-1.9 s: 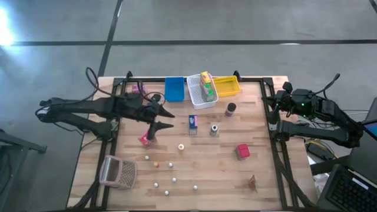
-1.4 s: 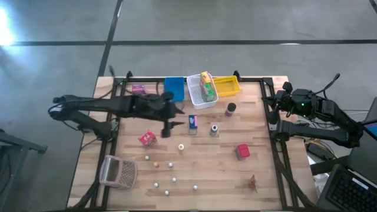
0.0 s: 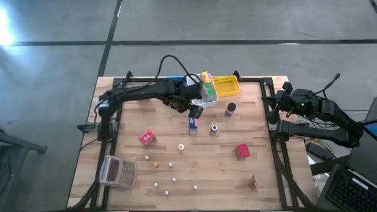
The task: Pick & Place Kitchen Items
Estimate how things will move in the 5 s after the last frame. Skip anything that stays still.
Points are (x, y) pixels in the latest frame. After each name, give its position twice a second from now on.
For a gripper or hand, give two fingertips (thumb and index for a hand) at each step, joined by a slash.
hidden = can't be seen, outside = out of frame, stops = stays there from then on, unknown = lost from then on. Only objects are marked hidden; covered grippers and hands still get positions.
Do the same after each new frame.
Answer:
blue carton: (193, 124) (193, 124) (193, 124) (193, 124) (191, 124) (190, 125) (189, 125) (188, 124) (188, 112) (189, 96) (190, 80)
robot's left gripper: (184, 109)/(194, 113) (187, 112)/(198, 116) (185, 112)/(196, 115) (187, 115)/(198, 117) (186, 120)/(197, 123) (186, 125)/(196, 128) (187, 123)/(197, 126) (189, 123)/(195, 125) (187, 116)/(192, 119) (190, 94)/(195, 99) (188, 79)/(191, 85)

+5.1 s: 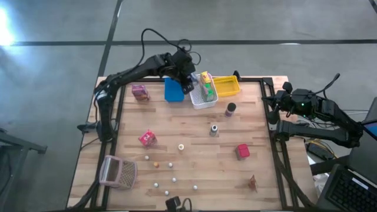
white perforated basket: (202, 91) (202, 91) (202, 91) (198, 91) (195, 91) stops
green carton: (208, 92) (208, 92) (208, 92) (204, 92) (201, 91) stops
human hand: outside (174, 207)/(167, 201) (178, 201)/(170, 195) (177, 197)/(169, 191) (177, 197)/(170, 191) (178, 196)/(171, 190) (179, 195)/(171, 188) (180, 195)/(169, 187) (174, 201)/(161, 191) outside outside
robot's left gripper: (189, 76)/(192, 82) (189, 73)/(191, 78) (191, 74)/(193, 80) (189, 74)/(190, 80) (188, 74)/(189, 80) (189, 78)/(190, 83) (189, 77)/(190, 82) (188, 75)/(190, 83) (185, 65)/(188, 74) (162, 67)/(166, 77) (143, 75)/(144, 86)

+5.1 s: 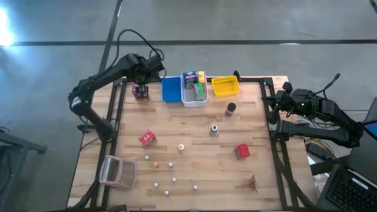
purple carton: (140, 92) (140, 92) (140, 92) (140, 93) (141, 93) (142, 91) (144, 90) (151, 88) (166, 85) (181, 83) (188, 81)
robot's left gripper: (141, 77)/(142, 87) (137, 82)/(139, 91) (139, 81)/(140, 90) (141, 85)/(143, 93) (141, 89)/(142, 97) (139, 95)/(139, 101) (138, 90)/(139, 94) (154, 85)/(155, 90) (177, 79)/(178, 84) (183, 80)/(184, 85) (185, 81)/(185, 86)

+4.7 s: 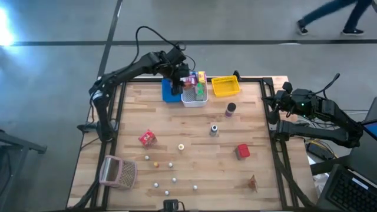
human hand: outside outside outside outside (176, 211)/(166, 205) (178, 209)/(169, 202) (180, 205)/(174, 198) (181, 205)/(174, 196) (181, 206)/(172, 196) (178, 208)/(168, 198) outside
robot's left gripper: (184, 81)/(184, 86) (185, 81)/(186, 86) (189, 78)/(189, 83) (189, 76)/(189, 82) (184, 79)/(184, 85) (186, 84)/(186, 89) (187, 85)/(186, 89) (186, 84)/(185, 89) (185, 81)/(185, 90) (181, 72)/(182, 81) (165, 78)/(170, 87)

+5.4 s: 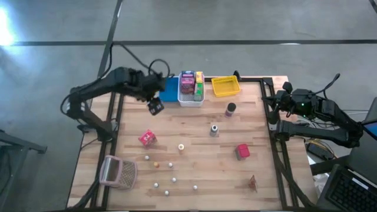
pink carton: (148, 138) (148, 138) (148, 139) (150, 142) (151, 142) (152, 142) (159, 148) stops
robot's left gripper: (151, 93)/(157, 102) (145, 111)/(152, 119) (141, 125)/(148, 132) (142, 134)/(149, 142) (142, 134)/(148, 142) (143, 132)/(150, 140) (146, 132)/(152, 140) (153, 134)/(153, 144) (153, 128)/(149, 140) (155, 134)/(149, 145) (159, 135)/(151, 146)

